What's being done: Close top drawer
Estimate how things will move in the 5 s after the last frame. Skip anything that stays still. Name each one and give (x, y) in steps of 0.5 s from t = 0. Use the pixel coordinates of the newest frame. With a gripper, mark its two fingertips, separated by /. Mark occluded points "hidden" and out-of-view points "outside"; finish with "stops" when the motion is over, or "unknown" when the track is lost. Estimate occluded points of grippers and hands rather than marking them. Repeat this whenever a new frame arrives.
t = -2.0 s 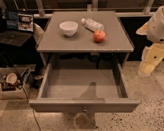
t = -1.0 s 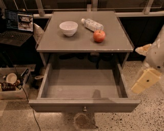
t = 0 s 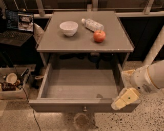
gray wooden drawer: (84, 80) (84, 80) (84, 80) (84, 80) (84, 80) (84, 80) (84, 80) (84, 79) (84, 77) (84, 75) (85, 74)
robot gripper: (122, 73)/(113, 107) (117, 80)/(111, 99) (114, 84)/(112, 92) (113, 88)/(112, 91) (110, 93)/(109, 95) (105, 104)/(104, 107) (101, 111)/(100, 113) (100, 109)/(99, 111) (99, 106)/(98, 108) (100, 104)/(99, 106) (99, 102)/(99, 104)

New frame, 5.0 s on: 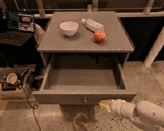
gray wooden drawer: (85, 74) (84, 71) (84, 68) (84, 66) (84, 65) (84, 63) (84, 61) (84, 59) (85, 58) (84, 56) (84, 55)
robot gripper: (99, 102)/(99, 104) (100, 99)/(99, 101) (99, 96)/(98, 98) (100, 93)/(99, 95) (99, 89)/(99, 91) (100, 84)/(99, 86) (100, 81)/(99, 83) (99, 78)/(99, 80) (99, 76)/(99, 77) (99, 74)/(98, 76) (98, 72)/(98, 74)

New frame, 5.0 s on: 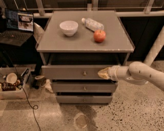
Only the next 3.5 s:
robot gripper: (98, 72)/(98, 74) (99, 71)/(98, 73) (99, 70)/(97, 73) (100, 69)/(95, 78) (102, 69)/(95, 82) (103, 69)/(95, 84) (104, 68)/(95, 85) (104, 68)/(95, 85)

